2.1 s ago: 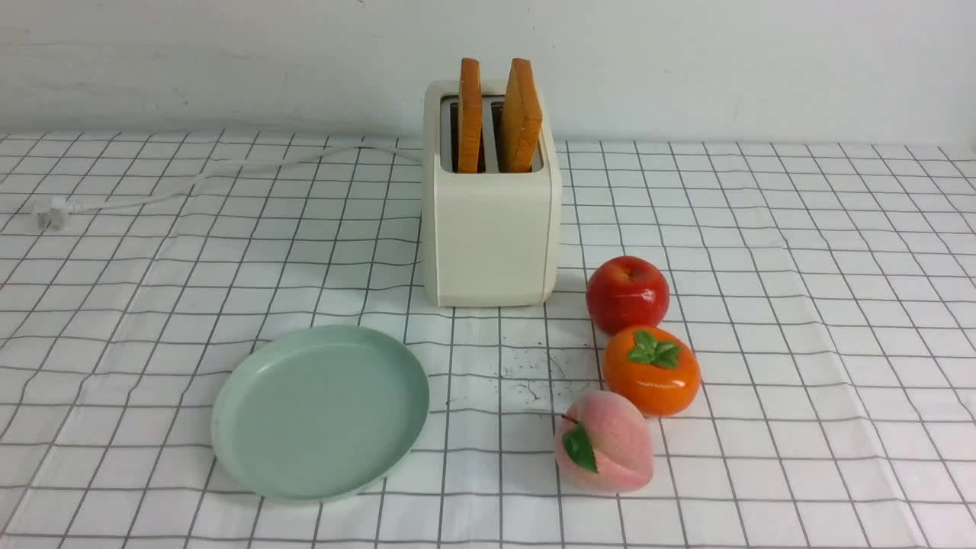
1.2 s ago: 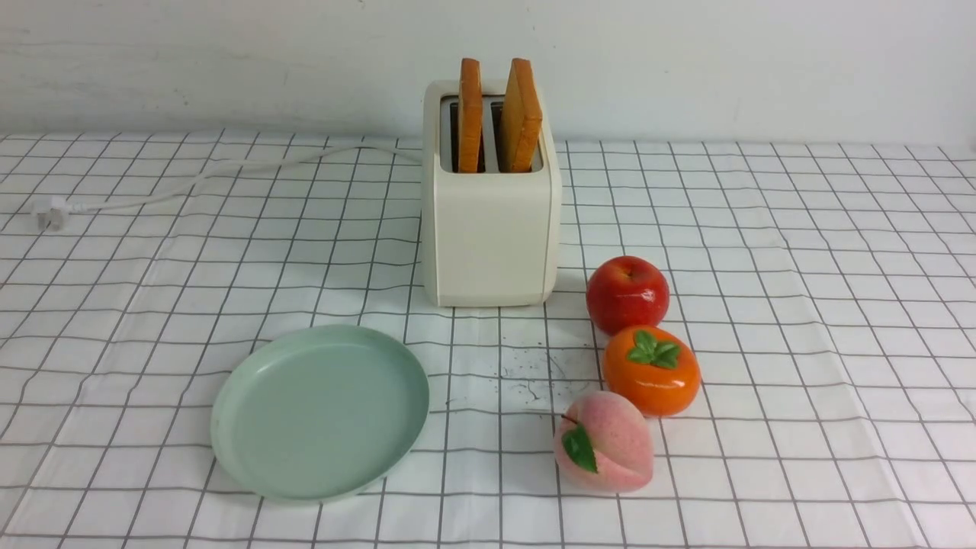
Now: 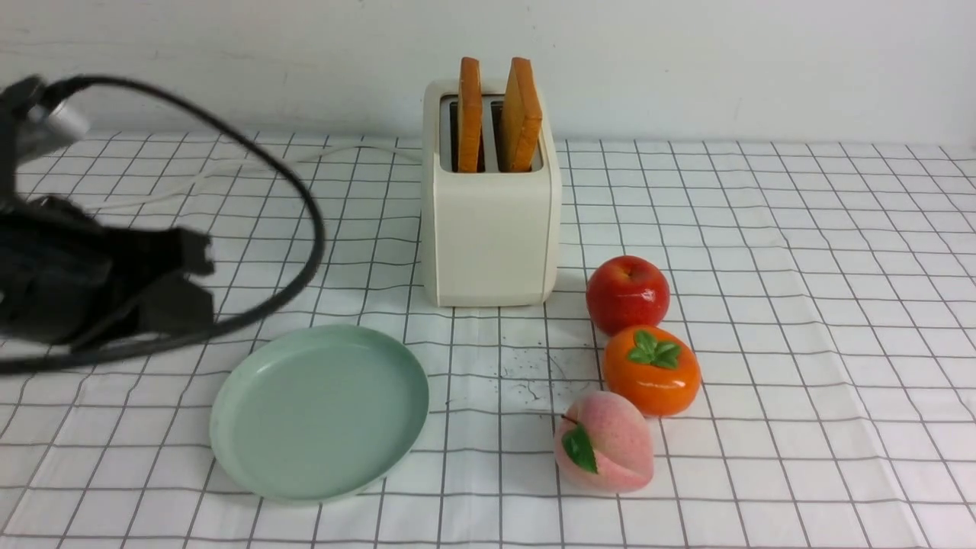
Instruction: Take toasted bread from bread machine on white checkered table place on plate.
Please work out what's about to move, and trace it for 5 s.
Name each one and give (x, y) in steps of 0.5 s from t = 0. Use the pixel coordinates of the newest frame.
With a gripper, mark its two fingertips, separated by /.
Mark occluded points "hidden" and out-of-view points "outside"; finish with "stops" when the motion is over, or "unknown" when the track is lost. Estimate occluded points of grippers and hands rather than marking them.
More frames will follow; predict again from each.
slice of toast: (470, 125) (470, 125) (470, 125) (477, 124) (394, 218) (311, 312) (290, 378) (325, 397) (326, 416) (334, 419) (334, 419)
robot's left gripper: (204, 313)/(204, 313) (430, 115)/(433, 115) (448, 115)/(499, 119) (483, 110)/(498, 111) outside (307, 151)/(325, 152) (274, 317)/(285, 311) (324, 356)/(334, 352) (256, 298)/(319, 298) (159, 136)/(160, 136) (202, 191)/(202, 191)

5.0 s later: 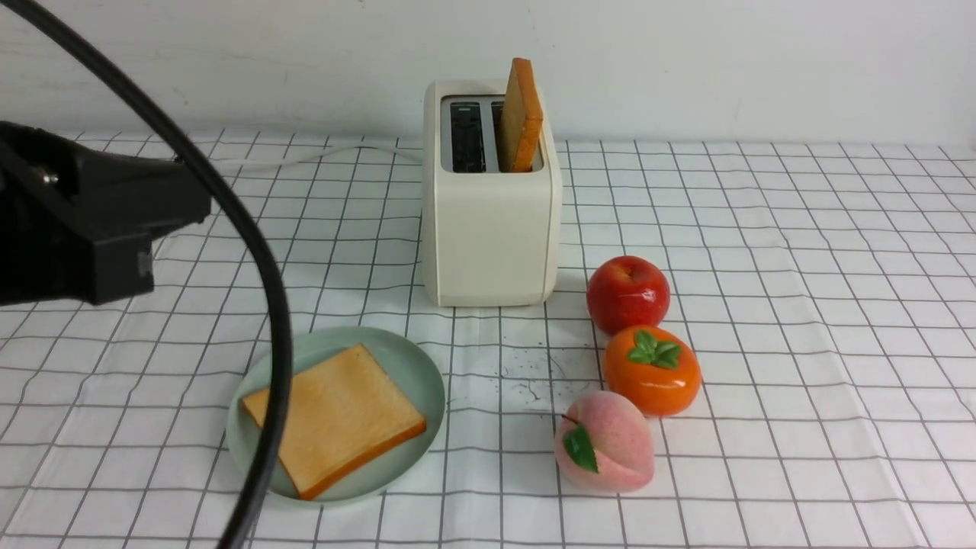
slice of toast: (522, 122) (522, 122) (522, 122) (522, 122) (522, 122) (521, 121) (525, 109) (567, 60) (555, 81) (481, 290) (402, 360)
robot's left gripper: (202, 191)/(202, 191) (183, 206)/(183, 206) (191, 212)/(191, 212) (193, 227)/(193, 227) (193, 227)/(193, 227) (193, 227)/(193, 228) (192, 227)/(194, 228) (192, 227)/(194, 228) (149, 149)/(153, 149) (125, 140)/(128, 140) (125, 140)/(129, 141)
robot's right gripper: outside outside (890, 417)/(899, 417) (620, 170)/(632, 169) (495, 120)/(549, 116) (508, 117)/(532, 115) (515, 102)/(527, 101) outside (571, 7)/(586, 6) (514, 257)/(529, 254) (338, 324)/(350, 327)

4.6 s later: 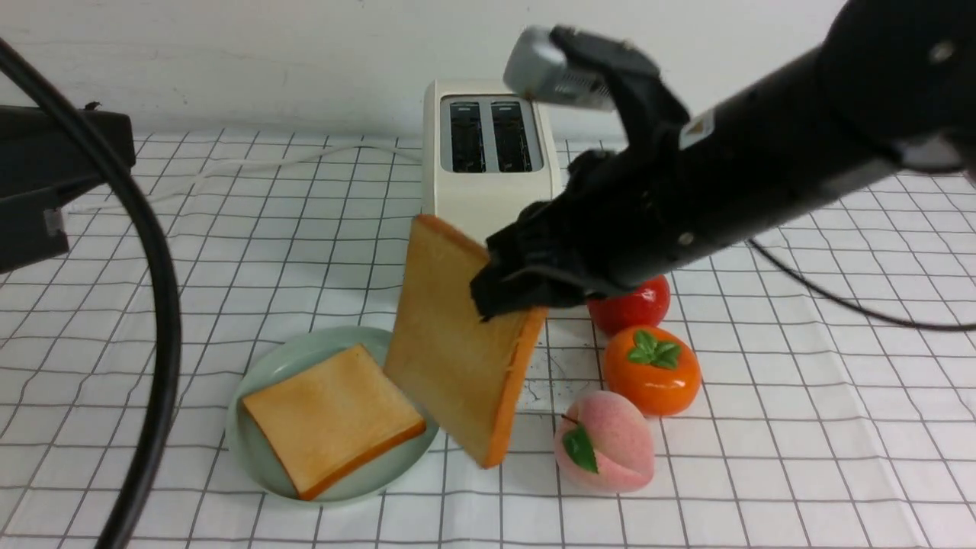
slice of toast: (464, 340) (387, 365) (310, 390) (332, 397) (355, 403) stops
orange persimmon: (651, 371) (651, 371) (651, 371) (668, 362) (684, 354) (691, 366) stops
robot's left gripper: (125, 140)/(128, 141) (125, 140)/(129, 141) (144, 236)/(148, 238) (127, 352)/(132, 354) (125, 355)/(131, 357) (127, 325)/(132, 326) (65, 278)/(65, 278) outside outside outside outside
robot's right gripper: (484, 290)/(499, 288) (329, 329)/(339, 332) (335, 358)/(346, 360) (345, 348)/(362, 351) (413, 361)/(457, 372) (518, 238)/(543, 240) (757, 221)/(758, 221) outside outside outside outside

